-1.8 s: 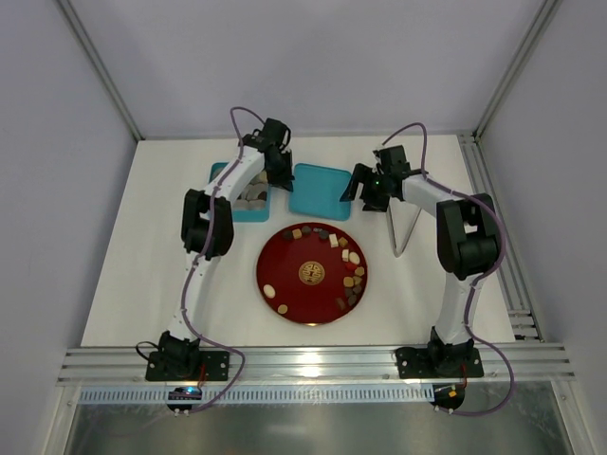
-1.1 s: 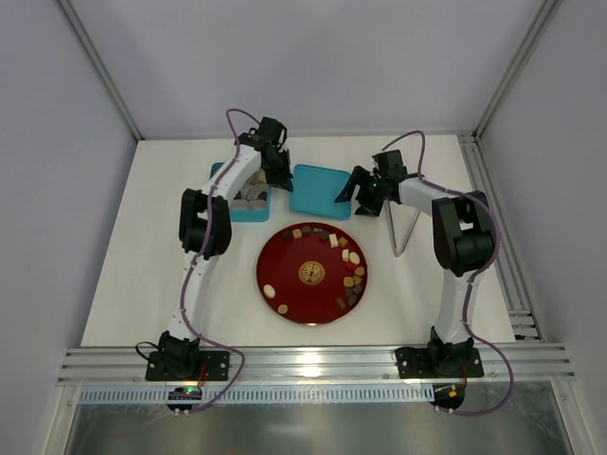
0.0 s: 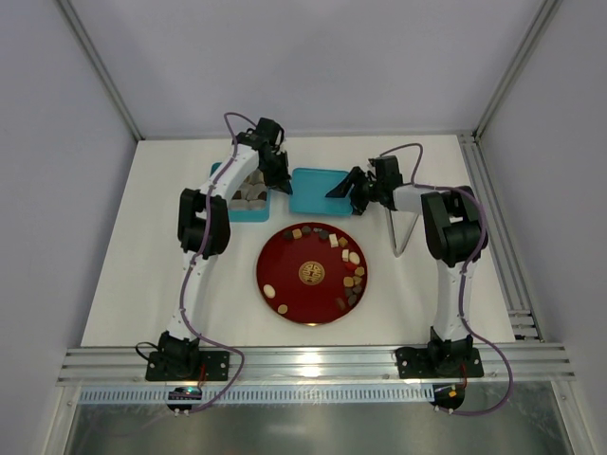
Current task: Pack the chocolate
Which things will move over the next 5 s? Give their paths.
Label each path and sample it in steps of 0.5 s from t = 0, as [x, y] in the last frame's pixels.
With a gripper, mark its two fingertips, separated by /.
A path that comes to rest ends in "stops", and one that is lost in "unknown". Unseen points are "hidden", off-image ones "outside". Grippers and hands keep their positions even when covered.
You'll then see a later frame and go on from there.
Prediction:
teal box lid: [321, 193] [319, 192] [318, 185] [323, 159] [326, 143] [322, 147] [321, 149] [318, 150] [316, 148] [316, 153] [309, 153]
robot's left gripper: [293, 192]/[293, 192] [293, 195]/[293, 195] [287, 173]/[299, 172] [294, 164]/[319, 179] [313, 175]/[334, 199] [317, 159]/[332, 179] [318, 156]/[327, 169] [323, 156]/[324, 158] [322, 156]/[323, 157] [322, 161]/[323, 162] [317, 161]/[318, 162]
robot's right gripper: [327, 197]/[336, 208] [330, 201]/[331, 202] [329, 193]/[330, 194] [334, 157]/[335, 158] [341, 148]/[342, 150] [333, 156]/[335, 157] [333, 158]/[335, 160] [331, 157]/[333, 158] [326, 152]/[335, 160] [320, 138]/[340, 155] [348, 100]/[367, 121]

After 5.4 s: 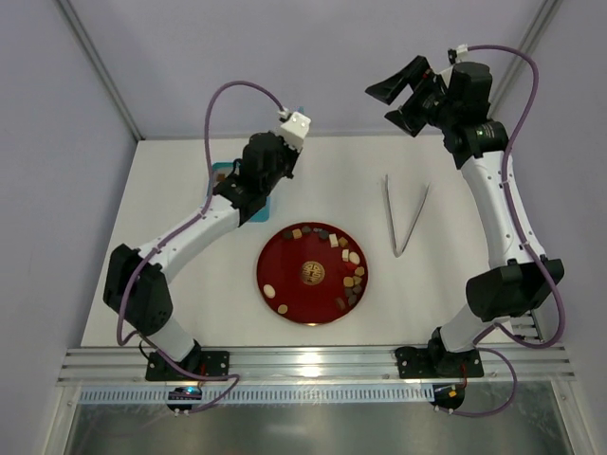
teal box lid: [288, 148] [249, 143] [242, 157] [235, 165] [228, 165] [231, 172] [232, 177] [232, 181] stops
robot's left gripper: [292, 147]/[293, 148] [247, 136]/[248, 135] [233, 151]/[233, 150] [229, 158]/[229, 157] [221, 159]/[221, 158] [224, 167]/[223, 166] [224, 171]/[223, 168] [223, 177]/[222, 172] [222, 179]/[220, 170] [221, 183]/[221, 174] [219, 185]/[220, 176]
robot's right gripper: [368, 90]/[384, 114] [353, 109]/[370, 129] [316, 143]/[337, 155] [297, 157]/[318, 166] [281, 159]/[302, 167] [271, 162]/[292, 168] [263, 170]/[285, 175] [260, 172]/[282, 177] [259, 173]/[281, 177] stops

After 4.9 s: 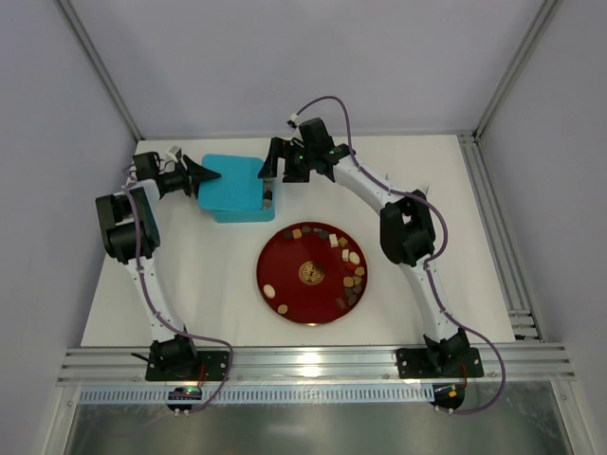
robot's left gripper: [220, 185]/[220, 176] [215, 187]/[216, 178] [211, 189]/[214, 180] [206, 190]/[209, 181] [206, 189]/[208, 182] [211, 191]/[212, 184] [211, 191]/[213, 185] [212, 192]/[214, 185] [213, 193]/[216, 185] [210, 193]/[213, 185] [209, 196]/[212, 189]
robot's right gripper: [258, 176]/[281, 180] [258, 177]/[281, 181] [257, 180]/[279, 183] [256, 181]/[278, 184] [257, 191]/[278, 193] [257, 192]/[275, 193] [259, 195]/[275, 195] [262, 197]/[272, 197] [267, 196]/[276, 195] stops

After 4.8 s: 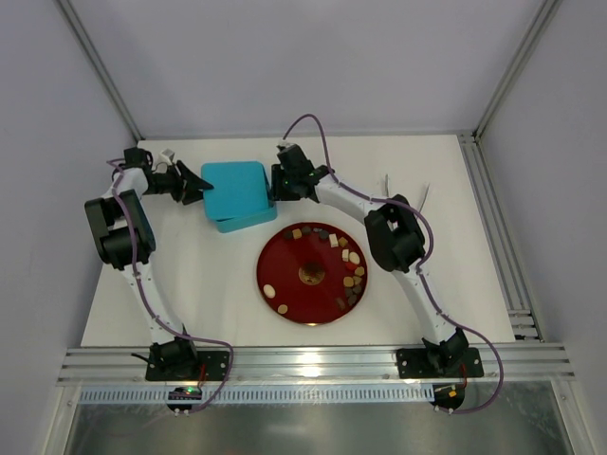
teal box lid: [234, 190] [235, 189] [236, 188] [238, 187] [240, 187] [244, 187] [249, 190] [252, 193] stops
teal box of chocolates: [243, 197] [244, 197] [245, 197] [245, 197] [245, 197] [248, 197] [251, 198] [252, 199] stops
robot's left gripper: [209, 195]/[212, 188] [203, 204]/[208, 196] [209, 201]/[214, 193] [210, 199]/[216, 192] [214, 199]/[221, 193] [216, 199]/[224, 194] [220, 202]/[229, 198] [221, 206]/[230, 201] [223, 211]/[232, 207] [225, 216]/[235, 210] [224, 210]/[236, 203]
robot's right gripper: [271, 196]/[281, 196] [273, 195]/[283, 195] [273, 193]/[283, 193] [277, 185]/[287, 186] [274, 173]/[289, 176] [268, 184]/[282, 188] [270, 185]/[279, 188] [273, 188]/[280, 189] [269, 188]/[281, 191] [272, 195]/[291, 198] [273, 191]/[296, 199]

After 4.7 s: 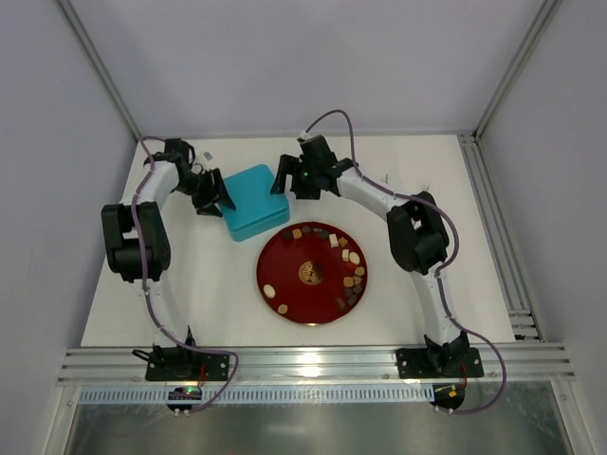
robot's left gripper: [224, 214]/[236, 208] [221, 198]/[232, 192] [210, 168]/[222, 163] [223, 170]/[233, 164] [227, 172]/[237, 167] [229, 177]/[238, 172] [231, 178]/[239, 174] [231, 180]/[239, 176] [230, 180]/[238, 176] stops
robot's right gripper: [271, 192]/[295, 197] [274, 194]/[297, 204] [272, 196]/[293, 209] [267, 198]/[288, 212] [266, 200]/[287, 215] [265, 206]/[286, 220] [265, 201]/[285, 216] [269, 202]/[284, 213] [273, 202]/[283, 210] [276, 201]/[284, 207] [280, 195]/[287, 201]

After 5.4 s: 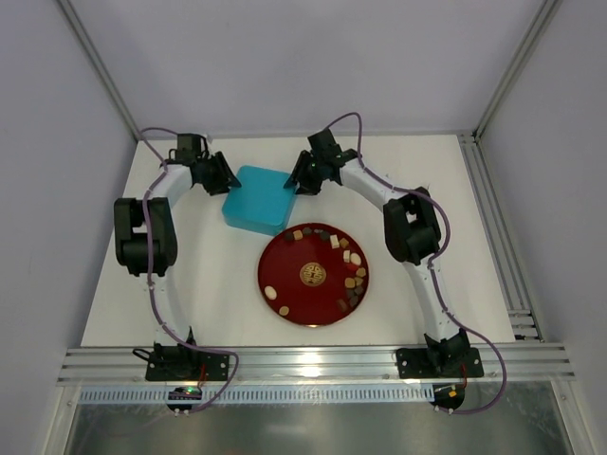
teal box lid: [259, 195] [266, 194] [270, 193] stops
teal box of chocolates: [260, 202] [266, 201] [270, 200] stops
robot's left gripper: [232, 190]/[241, 185] [238, 193]/[246, 188] [242, 194]/[250, 189] [242, 196]/[251, 191] [242, 198]/[254, 193] stops
robot's right gripper: [287, 186]/[296, 192] [293, 178]/[303, 182] [296, 176]/[304, 178] [297, 179]/[306, 181] [299, 186]/[310, 188] [310, 196]/[321, 198] [300, 199]/[312, 199] [302, 211]/[312, 211] [298, 180]/[309, 181] [299, 174]/[310, 176] [300, 169]/[312, 170]

